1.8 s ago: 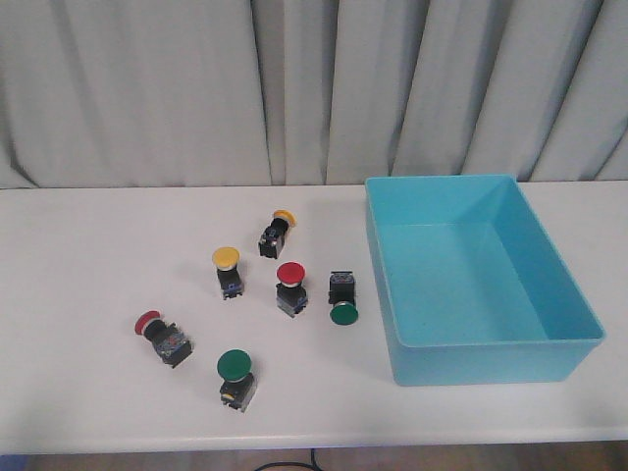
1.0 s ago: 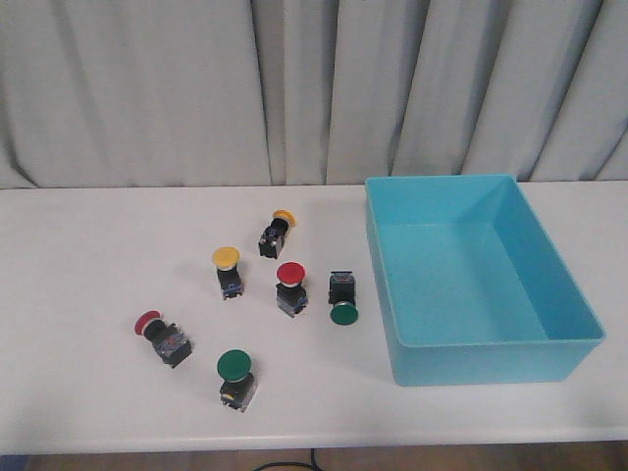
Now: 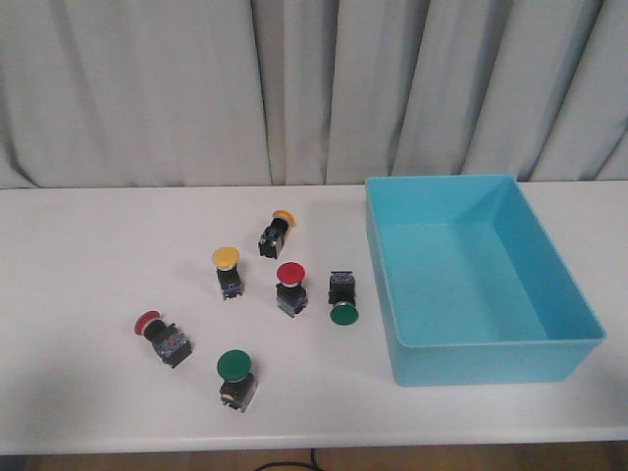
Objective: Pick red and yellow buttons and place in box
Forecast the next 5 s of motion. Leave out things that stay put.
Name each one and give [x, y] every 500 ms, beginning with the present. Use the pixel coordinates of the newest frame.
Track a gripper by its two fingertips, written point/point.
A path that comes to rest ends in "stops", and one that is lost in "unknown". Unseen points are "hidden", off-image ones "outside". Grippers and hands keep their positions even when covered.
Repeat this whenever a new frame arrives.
red push button: [291, 289] [291, 289] [291, 289] [291, 289] [291, 289] [291, 289] [291, 289] [290, 289] [258, 273] [227, 265] [240, 301]
robot's left gripper: outside outside outside [116, 285]/[160, 317] [255, 255]/[291, 282] [288, 259]/[320, 282] [292, 278]/[317, 296] [296, 284]/[313, 296] [285, 237]/[304, 251] [202, 255]/[225, 274] [250, 282]/[261, 317]
robot's right gripper: outside outside outside outside outside outside outside outside outside [592, 373]/outside [448, 362]/[463, 312]

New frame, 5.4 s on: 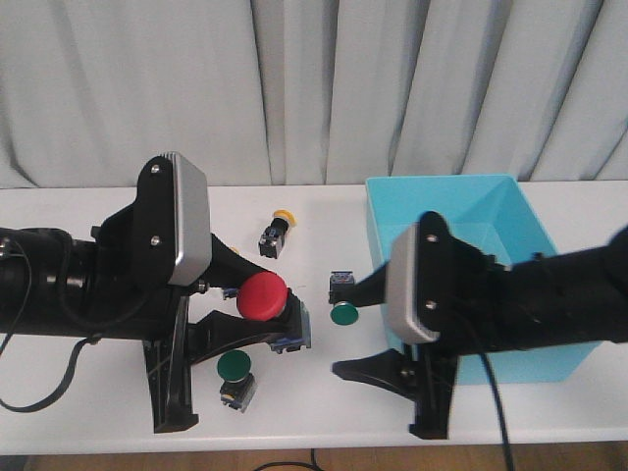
red push button: [274, 312] [274, 312] [274, 311] [295, 293] [364, 261] [464, 262] [490, 286] [483, 299] [479, 304] [479, 304] hidden
robot's left gripper: [280, 293]/[284, 335] [281, 294]/[285, 337] [281, 293]/[285, 335] [277, 284]/[282, 346] [216, 277]/[229, 343] [208, 295]/[222, 356] [208, 295]/[222, 356] [208, 295]/[222, 356] [208, 295]/[222, 356] [208, 295]/[222, 357] [199, 281]/[231, 329]
robot's right gripper: [340, 358]/[347, 301] [273, 361]/[275, 304] [265, 339]/[268, 299] [268, 337]/[271, 297] [347, 284]/[363, 260] [477, 283]/[502, 281] [471, 316]/[495, 315] [469, 318]/[496, 316] [478, 282]/[508, 280] [431, 306]/[465, 292] [430, 331]/[464, 308]

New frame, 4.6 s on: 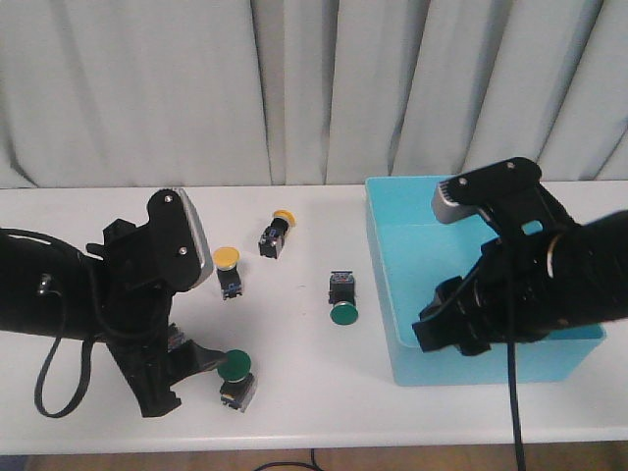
yellow push button: [228, 273] [228, 273] [228, 273] [228, 273] [228, 273] [228, 264] [213, 254] [184, 278] [225, 307] [249, 324] [249, 324]
robot's left gripper: [208, 295]/[222, 357] [189, 274]/[226, 315] [199, 261]/[226, 297] [232, 241]/[251, 271] [239, 264]/[253, 286] [240, 264]/[250, 279] [238, 219]/[254, 232] [183, 262]/[198, 288] [252, 307]/[253, 353] [255, 311]/[255, 357] [255, 311]/[255, 357]
robot's right gripper: [429, 321]/[463, 306] [430, 331]/[463, 308] [429, 329]/[463, 306] [429, 329]/[463, 305] [429, 328]/[463, 305] [429, 328]/[463, 304] [429, 325]/[462, 302] [429, 325]/[462, 301] [426, 340]/[462, 308] [354, 359]/[369, 294] [264, 363]/[266, 290]

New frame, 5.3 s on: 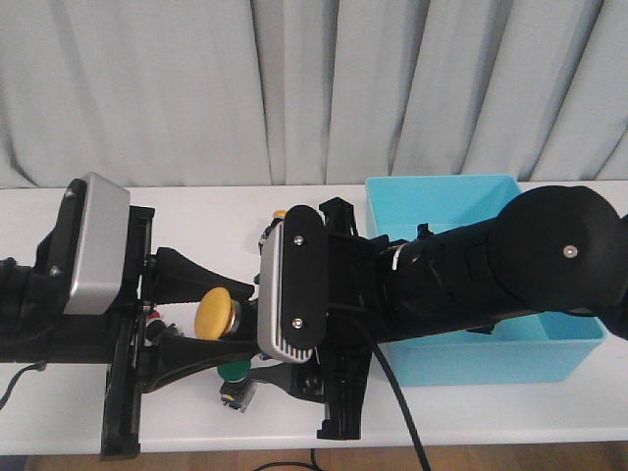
yellow push button: [249, 324] [246, 316] [248, 317] [281, 294] [355, 290] [426, 292] [438, 301] stops
robot's left gripper: [255, 311]/[255, 357] [253, 304]/[254, 349] [253, 296]/[254, 358] [231, 266]/[242, 337] [197, 274]/[213, 335] [197, 274]/[213, 336] [197, 274]/[213, 336] [197, 274]/[213, 336] [196, 276]/[214, 335] [191, 283]/[219, 329] [202, 300]/[208, 307]
robot's right gripper: [251, 356]/[256, 284] [252, 342]/[255, 299] [252, 341]/[255, 299] [281, 330]/[287, 291] [470, 272]/[497, 266] [434, 310]/[457, 306] [431, 321]/[457, 317] [441, 285]/[473, 280] [481, 201]/[521, 190] [535, 322]/[576, 307] [553, 324]/[572, 317]

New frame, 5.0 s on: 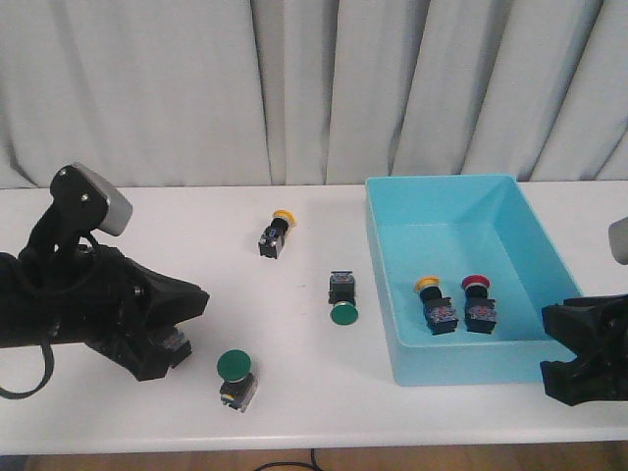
robot's left gripper: [202, 300]/[208, 307] [205, 303]/[205, 303] [205, 303]/[205, 303] outside outside outside stops
robot's right gripper: [553, 323]/[571, 317] [564, 332]/[564, 332] [564, 332]/[565, 332] [564, 333]/[564, 333] [564, 333]/[564, 333] [564, 333]/[564, 333] [564, 334]/[564, 334] [564, 334]/[564, 334] [565, 334]/[565, 334] outside outside

